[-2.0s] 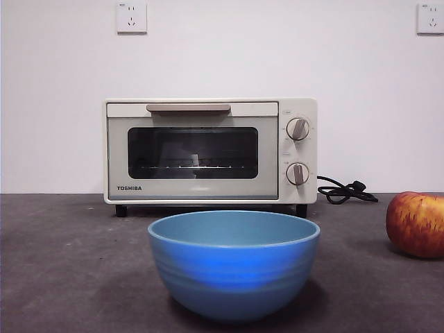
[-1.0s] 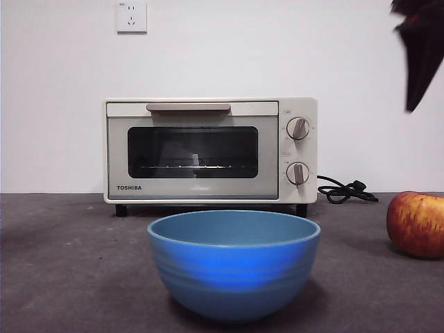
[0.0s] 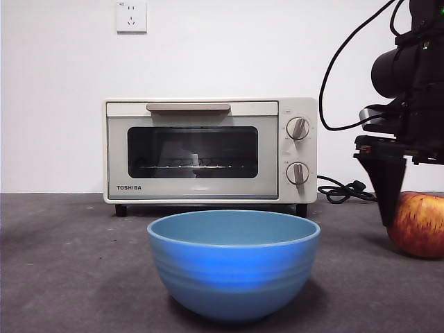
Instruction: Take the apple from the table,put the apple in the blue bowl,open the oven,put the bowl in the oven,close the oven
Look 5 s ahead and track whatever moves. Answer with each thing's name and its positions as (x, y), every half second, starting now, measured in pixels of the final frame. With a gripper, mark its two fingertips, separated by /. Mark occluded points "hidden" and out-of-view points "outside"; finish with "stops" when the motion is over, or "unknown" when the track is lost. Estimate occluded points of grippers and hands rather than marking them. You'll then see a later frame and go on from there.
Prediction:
red-yellow apple: (422, 225) (406, 175) (261, 126) (241, 192) (225, 211) (224, 227) (223, 247) stops
left gripper: outside outside outside outside outside outside outside (90, 69)/(95, 66) (162, 80)/(166, 77) (170, 105)/(175, 104) (177, 117)/(182, 115)
right gripper: (387, 226)/(443, 228) (370, 173)/(441, 178) (216, 118)/(306, 135) (197, 199)/(286, 197) (174, 222)/(275, 213) (172, 222)/(276, 220) (263, 143)/(352, 151) (373, 53)/(443, 59) outside outside outside

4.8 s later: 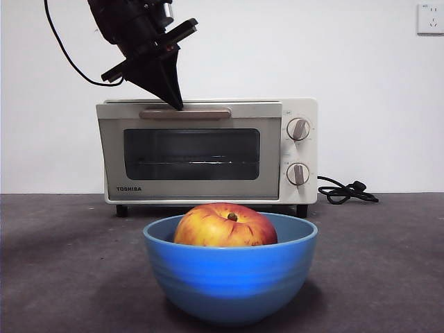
red-yellow apple: (225, 247) (225, 247) (225, 247) (225, 247) (225, 247) (225, 247) (225, 247) (225, 247) (217, 211) (192, 113) (217, 133)
blue bowl: (230, 266) (230, 266) (230, 266) (230, 266) (230, 266) (230, 266) (230, 266) (230, 265) (219, 228) (189, 125) (213, 138)
oven door with glass window: (191, 151) (189, 156) (187, 161) (184, 199) (183, 206) stops
left gripper: (178, 110)/(182, 108) (176, 125)/(181, 123) (167, 139)/(172, 137) (153, 168)/(158, 165) (152, 142)/(159, 139) outside outside outside outside outside outside
right gripper: outside outside outside outside (420, 97)/(426, 105) (353, 134)/(384, 151) (289, 184)/(339, 204) (289, 241)/(317, 241) (278, 210)/(287, 211) (235, 122)/(238, 128) (249, 135)/(252, 140)

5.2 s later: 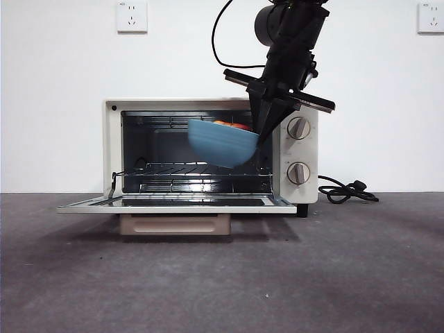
blue bowl: (223, 143) (230, 148) (224, 152) (221, 153) stops
left gripper: outside outside outside outside outside outside (37, 131)/(44, 126) (43, 196)/(48, 191) (49, 222)/(54, 217) (56, 227)/(60, 222) (64, 227)/(67, 223)
right gripper: (256, 142)/(259, 146) (261, 144)/(264, 148) (252, 149)/(265, 154) (246, 149)/(266, 154) (251, 108)/(272, 112) (258, 37)/(282, 40) outside outside outside outside outside

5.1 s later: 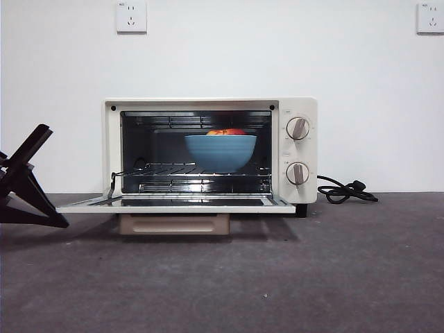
red-yellow apple: (225, 146) (226, 141) (227, 136) hidden hidden hidden hidden hidden hidden hidden hidden
blue bowl: (221, 153) (221, 146) (222, 142) (222, 143) (221, 147) stops
oven door with glass window: (183, 205) (184, 188) (186, 165) (190, 153) stops
left gripper: (65, 228)/(69, 223) (79, 206)/(83, 203) (96, 174)/(99, 170) (105, 136)/(108, 134) (102, 108)/(106, 105) (53, 83)/(58, 80) outside outside outside outside outside

